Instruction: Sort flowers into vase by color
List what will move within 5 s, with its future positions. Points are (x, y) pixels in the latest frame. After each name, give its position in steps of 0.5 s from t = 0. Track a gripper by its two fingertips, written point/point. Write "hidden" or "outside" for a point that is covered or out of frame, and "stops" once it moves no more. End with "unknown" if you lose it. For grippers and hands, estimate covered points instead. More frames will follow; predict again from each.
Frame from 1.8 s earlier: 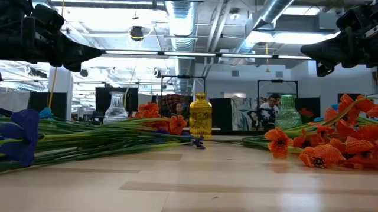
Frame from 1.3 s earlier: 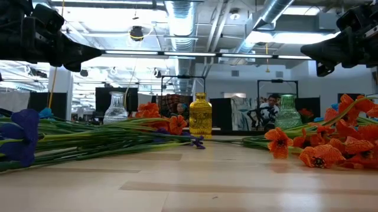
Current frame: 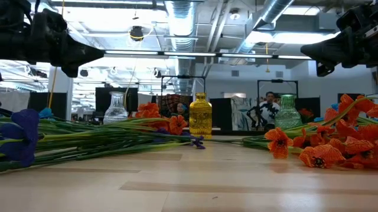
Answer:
orange flower bunch: (148, 122) (148, 122) (148, 122) (148, 122) (148, 122) (148, 122) (148, 122) (149, 122) (148, 122) (146, 119) (141, 100)
robot's left gripper: (103, 56)/(102, 55) (106, 55)/(104, 41) (125, 55)/(125, 42) (115, 88)/(115, 74) (98, 122)/(100, 113) (97, 136)/(98, 129) (107, 133)/(109, 128) (110, 138)/(113, 135) (111, 139)/(114, 137) (112, 135)/(113, 134) (119, 114)/(119, 113)

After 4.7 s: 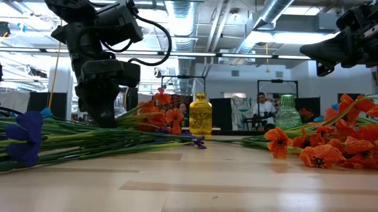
orange flower bunch: (145, 118) (140, 84) (138, 38) (137, 15) (132, 28) (128, 41) (126, 54) (124, 66) (123, 69) stops
robot's left gripper: (112, 134)/(112, 134) (129, 91)/(129, 91) (140, 44)/(140, 44) (137, 27)/(138, 27) (133, 41)/(133, 41) (129, 55)/(130, 55) (127, 63)/(129, 63) (123, 64)/(129, 64) (110, 69)/(120, 70) (106, 64)/(113, 59) (113, 58)/(115, 47)
robot's right gripper: (301, 53)/(300, 53) (301, 52)/(300, 53) (301, 52)/(300, 53) (301, 52)/(300, 53) (301, 52)/(300, 53) (301, 52)/(300, 53) (301, 52)/(300, 53) (301, 52)/(300, 53) (301, 52)/(300, 53) (301, 43)/(300, 44) (304, 31)/(298, 39)

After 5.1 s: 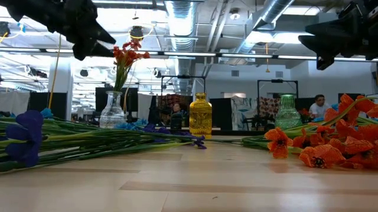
orange flower bunch: (311, 140) (311, 140) (311, 140) (311, 140) (311, 140) (313, 140) (316, 135) (308, 122) (293, 89) (261, 41) (216, 19)
purple flower bunch: (66, 140) (66, 140) (66, 140) (66, 140) (66, 140) (66, 140) (65, 138) (60, 132) (56, 131) (54, 136) (54, 137)
robot's left gripper: (114, 54)/(115, 42) (149, 14)/outside (214, 34)/(215, 23) (256, 85)/(252, 83) (269, 119)/(263, 122) (273, 145)/(268, 151) (268, 151)/(266, 153) (260, 137)/(260, 137) (242, 102)/(242, 102) (231, 38)/(231, 38) (198, 30)/(198, 30)
robot's right gripper: (305, 30)/(298, 39) (305, 29)/(297, 40) (305, 30)/(297, 41) (305, 36)/(297, 46) stops

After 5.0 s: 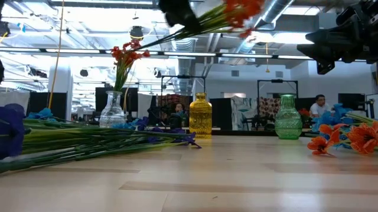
orange flower bunch: (216, 19) (159, 15) (122, 13) (120, 21) (125, 35) (128, 43) (126, 47) (122, 54) (119, 60) stops
robot's left gripper: (198, 30)/(198, 30) (149, 15)/(149, 15) (122, 17)/(122, 17) (122, 22)/(122, 22) (128, 37)/(128, 37) (131, 47)/(131, 47) (126, 51)/(128, 51) (125, 54)/(130, 54) (115, 56)/(125, 56) (106, 58)/(116, 58) (107, 58)/(115, 57)

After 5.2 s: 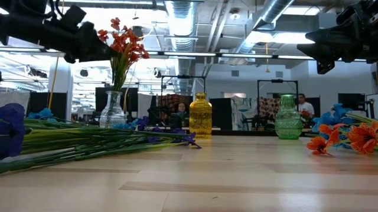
light blue flower bunch: (124, 129) (124, 129) (124, 129) (124, 129) (124, 129) (124, 129) (124, 129) (125, 129) (130, 129) (134, 129) (147, 123)
light blue flower bunch: (60, 124) (60, 124) (60, 124) (60, 124) (60, 124) (60, 124) (60, 124) (61, 125) (68, 126) (68, 127) (71, 125)
robot's left gripper: (111, 58)/(118, 54) (115, 62)/(120, 52) (118, 72)/(124, 61) (126, 79)/(136, 68) (131, 111)/(149, 98) (128, 129)/(146, 119) (126, 132)/(144, 122) (126, 134)/(144, 124) (135, 144)/(150, 134) (139, 142)/(143, 140) (146, 131)/(146, 130)

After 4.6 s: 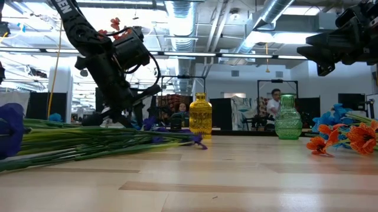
light blue flower bunch: (135, 129) (151, 122) (168, 95) (181, 63) (187, 41) (189, 27) (190, 24) (191, 21) (191, 21) (194, 19) (210, 16)
light blue flower bunch: (68, 127) (72, 125) (90, 118) (91, 117) (76, 124) stops
purple flower bunch: (54, 137) (47, 137) stops
purple flower bunch: (125, 145) (116, 145) stops
robot's left gripper: (140, 141)/(142, 140) (148, 125)/(148, 124) (162, 89)/(162, 89) (178, 59)/(178, 59) (183, 40)/(183, 40) (185, 28)/(185, 28) (186, 24)/(186, 24) (188, 12)/(188, 12) (189, 10)/(189, 10) (188, 12)/(188, 11) (184, 22)/(189, 14)
robot's right gripper: (305, 42)/(297, 51) (305, 35)/(297, 45) (307, 20)/(298, 32) (306, 16)/(297, 28) (300, 6)/(289, 24) (265, 11)/(260, 28) (226, 17)/(226, 33) (192, 18)/(196, 32) (182, 21)/(187, 32) (185, 30)/(186, 31) (204, 29)/(205, 30)

